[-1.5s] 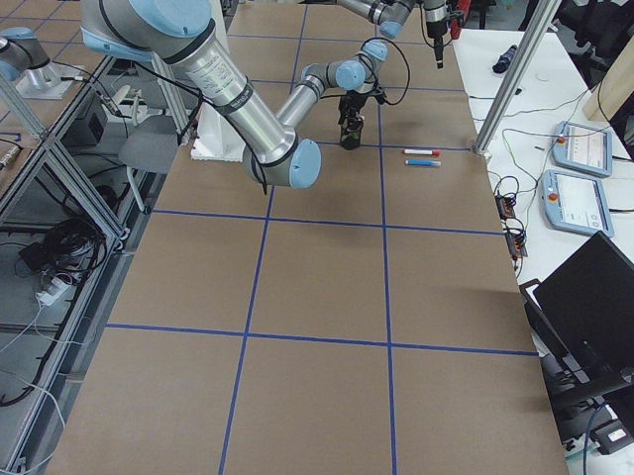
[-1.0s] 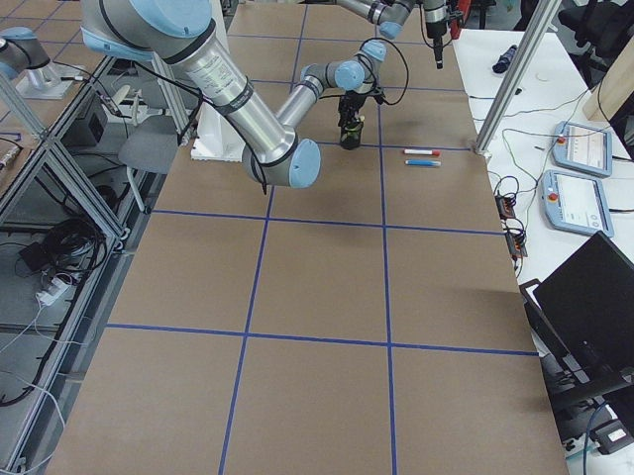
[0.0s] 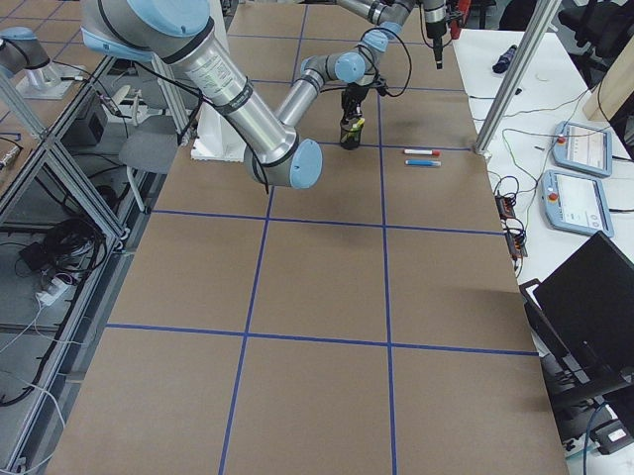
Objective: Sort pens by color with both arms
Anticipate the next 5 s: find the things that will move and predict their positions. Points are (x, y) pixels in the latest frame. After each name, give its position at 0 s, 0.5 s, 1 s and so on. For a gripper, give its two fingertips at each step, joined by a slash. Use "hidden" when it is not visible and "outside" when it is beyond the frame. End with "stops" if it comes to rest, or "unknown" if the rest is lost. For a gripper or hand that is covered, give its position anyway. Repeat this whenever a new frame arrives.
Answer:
green highlighter pen: (351, 132) (351, 132) (351, 132) (351, 132) (351, 132) (351, 132) (351, 132) (352, 130) (354, 129) (355, 128) (365, 116)
robot's right gripper: (343, 123)/(344, 125) (343, 112)/(343, 112) (343, 114)/(346, 119) (345, 117)/(350, 125) (344, 120)/(349, 128) (343, 122)/(347, 130) (343, 124)/(347, 131) (345, 125)/(349, 132) (345, 127)/(347, 131) (347, 122)/(349, 125) (346, 108)/(348, 111)

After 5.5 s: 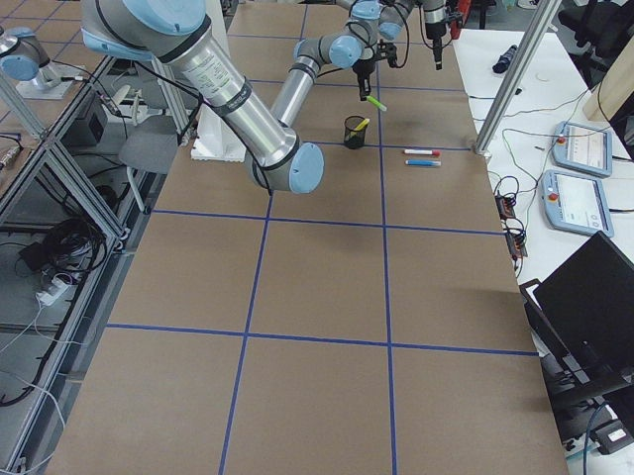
green highlighter pen: (375, 103) (394, 114) (411, 125) (415, 133) (417, 139) (416, 144) (415, 148) stops
robot's left gripper: (438, 61)/(438, 71) (438, 62)/(437, 72) (436, 64)/(435, 74) (434, 65)/(434, 75) (434, 66)/(434, 75) (434, 67)/(433, 76) (434, 66)/(434, 76) (422, 69)/(423, 78) (391, 85)/(392, 96) (375, 106)/(376, 121) (369, 111)/(369, 125)
robot's right gripper: (362, 97)/(363, 101) (385, 112)/(385, 115) (400, 123)/(400, 126) (403, 132)/(403, 136) (405, 138)/(405, 141) (405, 137)/(405, 140) (408, 123)/(411, 137) (428, 116)/(431, 133) (434, 122)/(435, 141) (427, 133)/(427, 153) (425, 134)/(425, 154)

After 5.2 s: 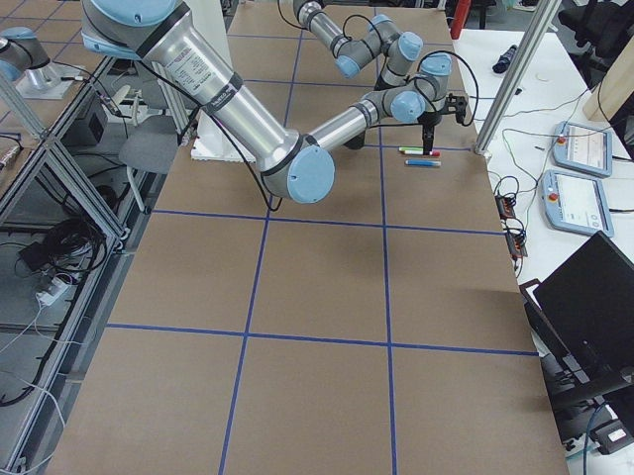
robot's left gripper: (368, 114)/(368, 123) (367, 117)/(367, 121) (367, 117)/(367, 122) (364, 118)/(364, 124) (364, 119)/(364, 125) (365, 119)/(365, 124) (365, 119)/(365, 124) (364, 118)/(364, 121) (361, 99)/(361, 102) (378, 58)/(379, 61) (413, 51)/(414, 54)

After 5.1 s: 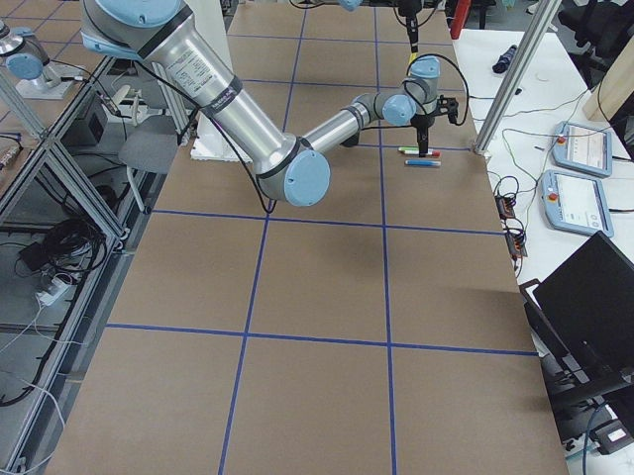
yellow highlighter pen: (412, 62) (425, 74) (439, 86) hidden hidden hidden hidden hidden (418, 140) hidden hidden
robot's left gripper: (418, 51)/(419, 53) (433, 61)/(434, 62) (435, 81)/(437, 82) (430, 91)/(432, 92) (425, 105)/(427, 106) (426, 110)/(429, 111) (427, 111)/(430, 112) (422, 108)/(431, 115) (432, 94)/(439, 103) (431, 61)/(432, 75) (407, 44)/(401, 59)
robot's right gripper: (420, 138)/(422, 157) (419, 142)/(421, 161) (419, 145)/(420, 164) (419, 145)/(421, 165) (420, 146)/(421, 165) (420, 146)/(421, 165) (420, 145)/(421, 165) (420, 147)/(422, 167) (420, 141)/(423, 162) (426, 139)/(427, 162) (426, 147)/(426, 172)

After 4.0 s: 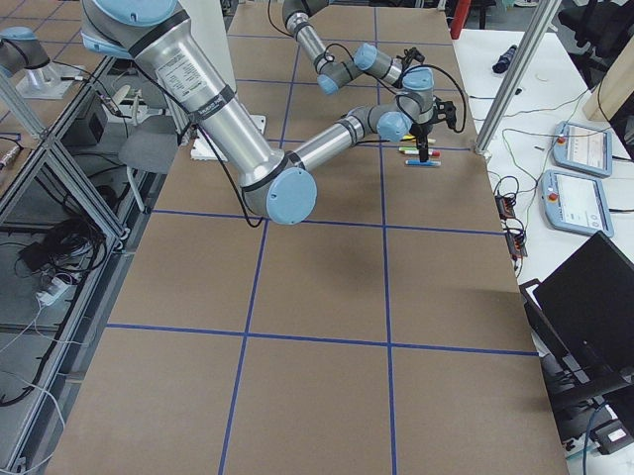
robot's left gripper: (432, 94)/(439, 103) (432, 62)/(432, 76) (407, 44)/(402, 60) (397, 24)/(389, 38) (392, 6)/(386, 19) (378, 1)/(374, 12) outside/(361, 2) outside stops
robot's right gripper: (420, 141)/(423, 162) (426, 139)/(427, 162) (426, 147)/(426, 171) (430, 176)/(433, 203) (415, 257)/(424, 285) (403, 302)/(406, 335) (386, 319)/(383, 355) (371, 305)/(366, 340) (369, 302)/(363, 337) stops

